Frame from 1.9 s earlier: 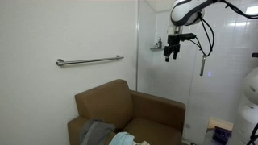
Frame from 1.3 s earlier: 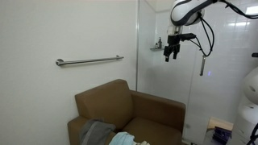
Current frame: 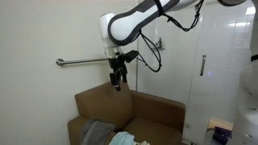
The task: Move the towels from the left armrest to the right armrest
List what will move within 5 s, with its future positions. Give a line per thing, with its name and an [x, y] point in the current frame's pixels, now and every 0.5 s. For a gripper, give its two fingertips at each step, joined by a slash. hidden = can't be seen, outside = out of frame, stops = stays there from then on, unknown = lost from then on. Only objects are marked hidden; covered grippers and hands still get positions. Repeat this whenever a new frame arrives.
light blue towel: [122, 140] [122, 140] [122, 140] [122, 140] [122, 140] [122, 140] [122, 140] [120, 140] [122, 140] [121, 138] [122, 132]
cream and green patterned towel: [139, 143] [139, 143] [139, 143] [139, 143] [139, 143] [139, 143] [139, 143] [138, 143] [138, 143] [137, 143] [133, 141]
gripper: [126, 82]/[120, 90] [125, 91]/[120, 99] [133, 118]/[135, 126] [137, 132]/[144, 139] [130, 135]/outside [126, 131]/[134, 142] [115, 135]/outside [116, 139]/[122, 143] [121, 143]/[123, 143] [122, 142]/[123, 143] [128, 127]/[129, 128]

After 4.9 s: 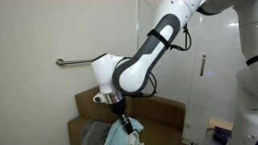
light blue towel: [122, 132] [125, 129] [126, 115] [136, 88] [157, 70] [163, 70] [162, 63] [163, 64] [163, 73] [164, 84] [163, 92]
cream and green patterned towel: [133, 141] [133, 140] [129, 133] [134, 114] [155, 96] [162, 96] [157, 90] [161, 87] [161, 95] [160, 104] [160, 108]
gripper: [127, 129]/[128, 130] [132, 121]/[133, 123] [131, 115]/[131, 116] [136, 82]/[136, 83] [158, 68]/[158, 69] [165, 69]/[165, 69] [164, 61]/[163, 61] [165, 60]/[164, 60] [165, 72]/[164, 72] [165, 81]/[164, 81] [163, 90]/[162, 90]

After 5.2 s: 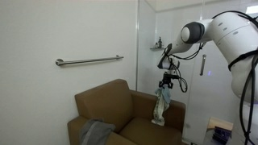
light blue towel: [164, 93] [166, 96] [166, 97] [166, 98] [166, 100] [166, 110] [164, 127] [164, 131] stops
cream and green patterned towel: [160, 108] [160, 109] [160, 110] [160, 110] [159, 112] [159, 116] [160, 120] stops
gripper: [165, 92]/[165, 91] [167, 93]/[166, 93] [168, 92]/[163, 91] [168, 92]/[160, 91] [168, 86]/[161, 86] [161, 76]/[154, 75] [142, 76]/[136, 75] [124, 85]/[120, 89] [120, 89]/[118, 94] [115, 90]/[112, 96] [111, 106]/[110, 111]

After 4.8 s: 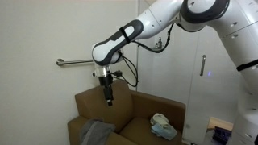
grey towel: [96, 133] [96, 133] [95, 133] [93, 132] [96, 131] [105, 126] [124, 116] [144, 106] [148, 105] [151, 101] [156, 94]
gripper: [112, 100]/[111, 105] [108, 119]/[110, 123] [106, 128]/[110, 134] [103, 127]/[105, 130] [105, 125]/[106, 126] [113, 117]/[113, 118] [129, 105]/[129, 106] [149, 95]/[149, 95] [152, 96]/[152, 96] [155, 94]/[155, 95] [160, 87]/[160, 87]

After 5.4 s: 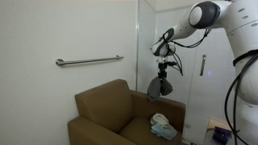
grey towel: [159, 88] [161, 90] [160, 93] [164, 93] [166, 94] [167, 94] [168, 95] [170, 96] [171, 97] [171, 98] [172, 104]
gripper: [163, 83]/[162, 83] [165, 85]/[165, 85] [165, 90]/[164, 90] [171, 89]/[170, 89] [173, 90]/[173, 90] [174, 91]/[173, 91] [174, 91]/[174, 91] [175, 90]/[176, 90] [177, 90]/[178, 89] [177, 89]/[178, 88] [175, 88]/[179, 86]

